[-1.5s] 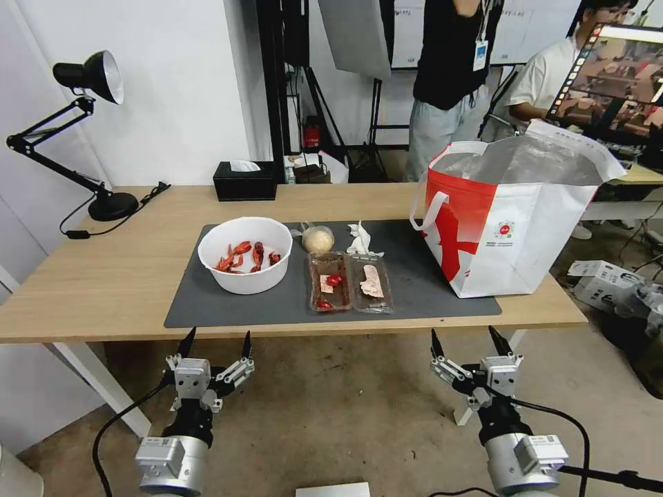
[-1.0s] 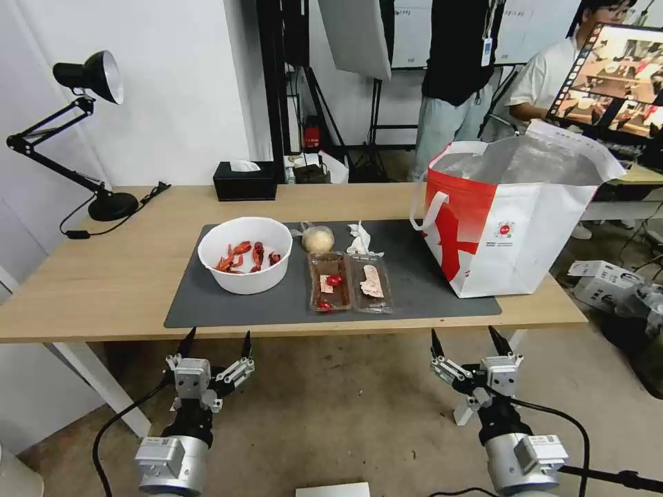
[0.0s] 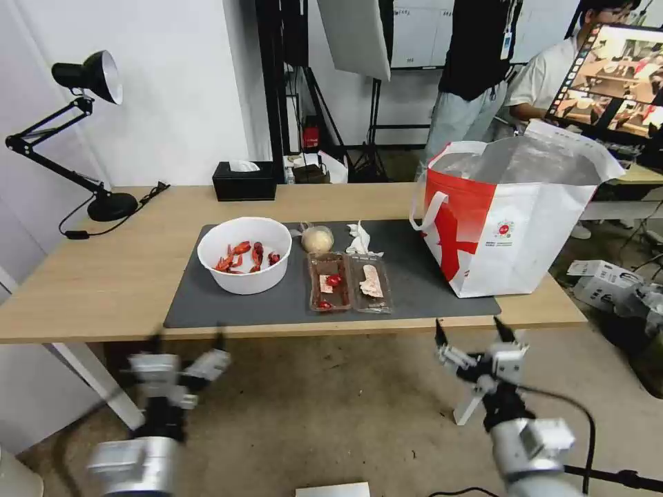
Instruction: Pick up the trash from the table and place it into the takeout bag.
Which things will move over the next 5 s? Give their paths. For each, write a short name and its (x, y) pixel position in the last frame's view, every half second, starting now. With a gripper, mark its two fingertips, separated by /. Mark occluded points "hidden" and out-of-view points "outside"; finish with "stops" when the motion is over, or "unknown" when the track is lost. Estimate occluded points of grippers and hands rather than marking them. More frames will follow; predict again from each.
clear plastic clamshell food container: (349, 283) (349, 283) (349, 283) (349, 283) (349, 283) (349, 283) (349, 283) (349, 283) (349, 281) (347, 273) (343, 266)
robot's left gripper: (159, 327)/(220, 324) (94, 330)/(163, 317) (100, 332)/(168, 320) (98, 339)/(166, 327) (96, 339)/(164, 326) (93, 339)/(162, 326) (92, 338)/(161, 325) stops
robot's right gripper: (496, 318)/(439, 320) (506, 288)/(447, 290) (431, 298)/(384, 296) (356, 308)/(328, 279) (358, 314)/(337, 279) (360, 314)/(343, 276) (366, 315)/(352, 277) (366, 314)/(354, 275) (367, 310)/(355, 272) (372, 299)/(348, 269) (368, 286)/(329, 276)

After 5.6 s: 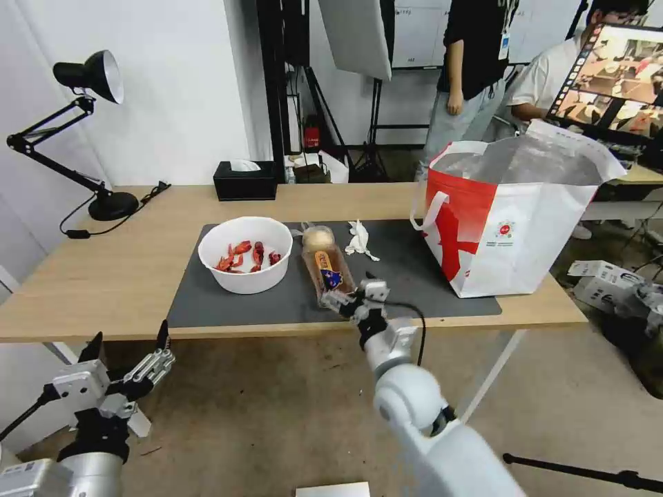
clear plastic clamshell food container: (328, 274) (329, 275) (329, 275) (329, 275) (329, 275) (330, 275) (331, 275) (332, 274) (330, 272) (313, 263) (297, 254)
robot's left gripper: (98, 337)/(165, 323) (185, 332)/(236, 318) (236, 309)/(282, 303) (262, 297)/(304, 290) (282, 293)/(322, 286) (298, 289)/(335, 279) (309, 287)/(344, 276) (323, 286)/(339, 281) (330, 282)/(330, 282) (316, 274)/(316, 274) (297, 268)/(297, 267)
robot's right gripper: (367, 272)/(325, 274) (364, 246)/(340, 249) (340, 246)/(339, 247) (336, 249)/(336, 250) (333, 255)/(333, 255) (335, 260)/(334, 260) (334, 262)/(334, 262) (334, 260)/(334, 260) (335, 258)/(335, 258) (385, 235)/(377, 240) (426, 268)/(396, 284)

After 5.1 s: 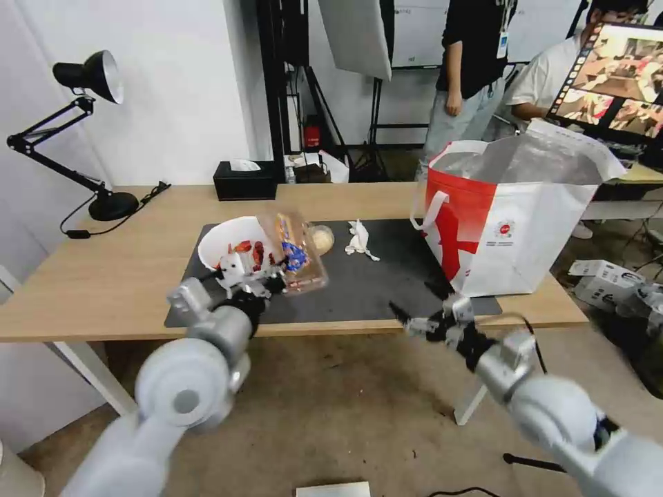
clear plastic clamshell food container: (293, 253) (358, 144) (443, 86) hidden hidden hidden hidden hidden hidden hidden hidden
robot's left gripper: (288, 261)/(288, 261) (332, 164)/(332, 164) (435, 98)/(435, 98) (494, 126)/(496, 128) (396, 111)/(438, 117) (238, 181)/(289, 180) (130, 258)/(192, 258) (130, 318)/(194, 314) (128, 319)/(192, 313) (118, 320)/(185, 313) (120, 318)/(188, 311)
robot's right gripper: (427, 279)/(393, 298) (434, 324)/(392, 343) (432, 323)/(389, 340) (432, 320)/(389, 335) (436, 309)/(392, 322) (442, 287)/(398, 299) (483, 295)/(435, 301) (502, 297)/(451, 300) (452, 262)/(411, 262) (391, 219)/(354, 219) (382, 215)/(348, 214)

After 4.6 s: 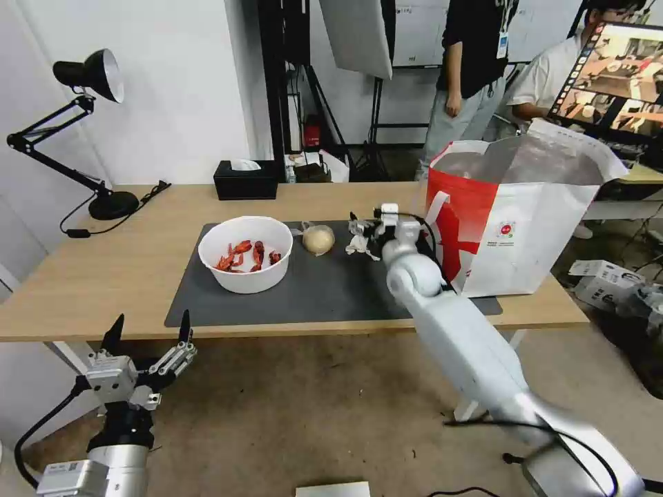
crumpled white tissue: (359, 240) (359, 240) (359, 240) (358, 240) (356, 228) (389, 129) (481, 134) hidden hidden hidden hidden
robot's left gripper: (119, 319)/(187, 313) (120, 318)/(188, 311) (116, 316)/(184, 307) (115, 314)/(184, 305) (114, 313)/(183, 303) (106, 310)/(178, 300) (110, 306)/(181, 295) (105, 309)/(178, 296) (108, 312)/(180, 299) (127, 315)/(196, 306) (175, 332)/(236, 331)
robot's right gripper: (388, 213)/(352, 214) (379, 216)/(346, 215) (373, 226)/(352, 225) (364, 228)/(361, 228) (355, 208)/(355, 208) (371, 99)/(371, 99) (502, 87)/(498, 87) (519, 103)/(487, 101) (481, 181)/(430, 187) (499, 295)/(446, 304) (503, 295)/(448, 301)

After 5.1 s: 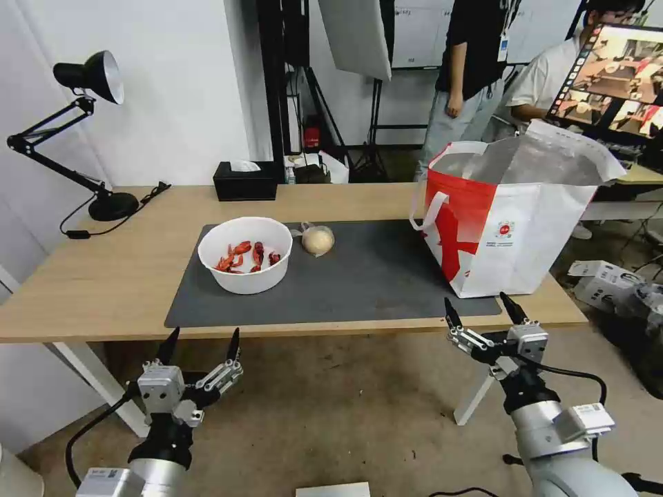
bun in clear plastic wrap: (317, 239) (317, 239) (317, 239) (316, 239) (314, 238) (313, 237) (322, 206) (391, 133) (485, 129) (481, 149) hidden
robot's left gripper: (176, 332)/(237, 331) (174, 331)/(237, 330) (163, 335)/(227, 331) (155, 332)/(220, 328) (151, 329)/(216, 325) (151, 327)/(216, 322) (153, 326)/(217, 321) (158, 323)/(222, 318) (155, 318)/(220, 312) stops
robot's right gripper: (502, 295)/(448, 300) (469, 259)/(421, 264) (392, 213)/(355, 221) (351, 216)/(320, 227) (329, 226)/(301, 238) (319, 233)/(305, 239) (318, 220)/(315, 221) (379, 130)/(376, 130) (507, 124)/(503, 124) (524, 129)/(493, 128) (545, 140)/(495, 136)

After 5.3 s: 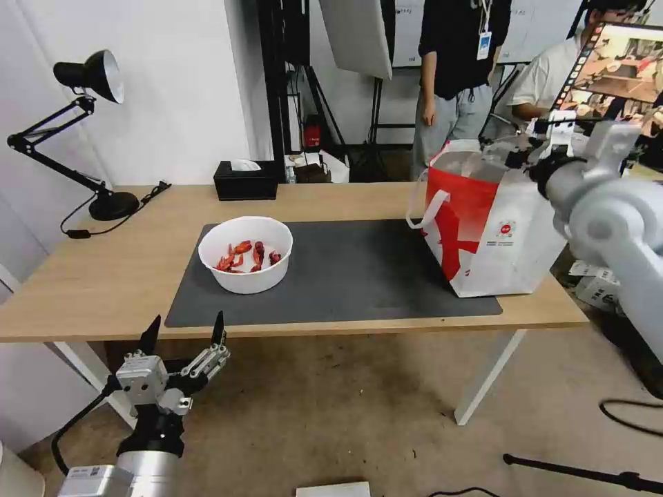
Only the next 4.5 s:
robot's left gripper: (157, 320)/(221, 314) (157, 322)/(220, 314) (157, 318)/(221, 310) (168, 317)/(232, 311) (170, 316)/(234, 311) (165, 279)/(221, 275) (165, 241)/(211, 239) (186, 240)/(227, 239) (193, 243)/(227, 242) (206, 247)/(220, 247)
robot's right gripper: (532, 138)/(481, 138) (494, 195)/(441, 204) (528, 302)/(469, 310) (531, 308)/(470, 313) (527, 306)/(467, 312) (504, 306)/(449, 314) (495, 306)/(441, 314) (500, 307)/(447, 313) (506, 304)/(452, 309) (507, 303)/(453, 306)

